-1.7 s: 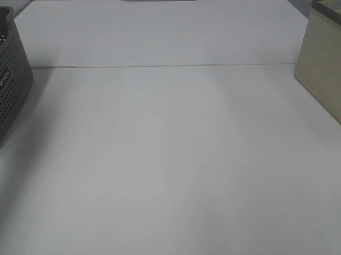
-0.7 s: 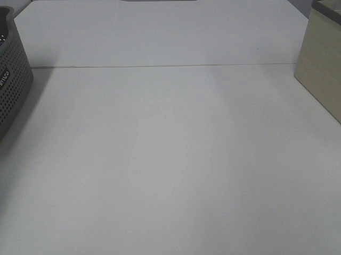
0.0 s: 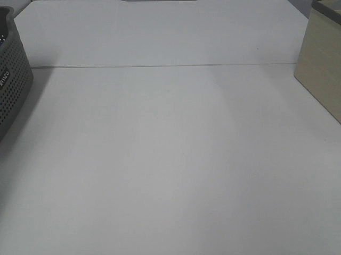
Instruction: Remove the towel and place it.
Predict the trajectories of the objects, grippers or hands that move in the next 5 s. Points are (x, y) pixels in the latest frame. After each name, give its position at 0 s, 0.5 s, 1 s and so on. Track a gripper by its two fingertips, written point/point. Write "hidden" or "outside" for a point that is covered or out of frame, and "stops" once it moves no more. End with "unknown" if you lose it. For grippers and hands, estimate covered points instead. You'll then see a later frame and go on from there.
blue towel: (1, 43) (1, 43) (1, 43) (3, 43) (5, 43) (11, 44) (26, 47) (49, 49) (65, 50) (72, 47) (75, 47)
right gripper: outside outside outside outside outside outside (249, 98)/(271, 72) (200, 65)/(212, 47) (131, 61)/(143, 44) (108, 77)/(124, 58) (109, 79)/(119, 68)

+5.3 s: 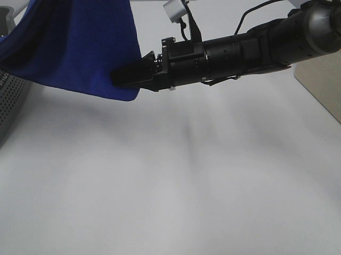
blue towel: (77, 48) (82, 49) (79, 39) (75, 28) (163, 51) (167, 49) (156, 42) (158, 34) (159, 36) (161, 39) (154, 42)
right gripper: (112, 78)/(117, 73) (124, 81)/(127, 79) outside outside outside outside outside outside outside outside outside

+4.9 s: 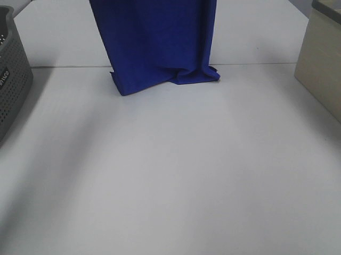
blue towel: (156, 41) (149, 43) (148, 43) (147, 50) (153, 69) (158, 121) (160, 163) (164, 182) (161, 180) stops
left gripper: outside outside outside outside (3, 54)/(7, 52) (14, 152)/(19, 149) (17, 218)/(22, 215) outside outside outside outside
right gripper: outside outside outside (253, 12)/(257, 13) (269, 47)/(274, 49) (285, 139)/(291, 142) (293, 199)/(298, 201) outside outside outside outside

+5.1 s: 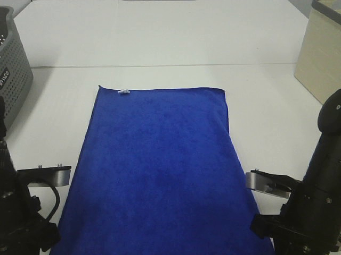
left gripper: outside outside outside (45, 210)/(75, 228) (40, 108)/(68, 112) (53, 90)/(79, 89) (71, 97)/(93, 94) (73, 102)/(95, 100) (81, 104)/(103, 101) (96, 103)/(117, 100) (112, 101)/(130, 99)
right gripper: outside outside outside (253, 184)/(286, 184) (265, 77)/(300, 86) (243, 71)/(273, 79) (230, 84)/(256, 91) (226, 92)/(251, 100) (215, 93)/(239, 101) (208, 94)/(227, 99) (203, 96)/(218, 97)

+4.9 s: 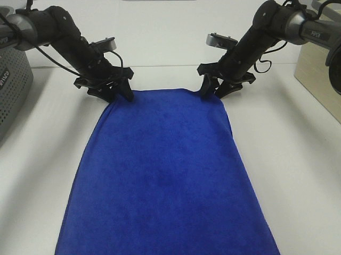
blue towel: (165, 181) (166, 179) (167, 177) (164, 169) (163, 166) (163, 164) (163, 165) stops
left gripper: (111, 101)/(131, 100) (115, 97)/(127, 95) (118, 92)/(123, 90) (120, 69)/(124, 67) (125, 65)/(129, 63) (128, 64)/(132, 62) (128, 66)/(132, 64) (128, 67)/(132, 65) (124, 67)/(131, 63) (111, 59)/(127, 56) (91, 34)/(116, 36)
right gripper: (203, 96)/(218, 97) (207, 91)/(216, 93) (210, 86)/(215, 88) (210, 73)/(213, 75) (205, 58)/(208, 60) (201, 52)/(204, 54) (200, 57)/(203, 59) (200, 59)/(204, 62) (201, 59)/(208, 66) (205, 57)/(217, 63) (217, 38)/(240, 39)

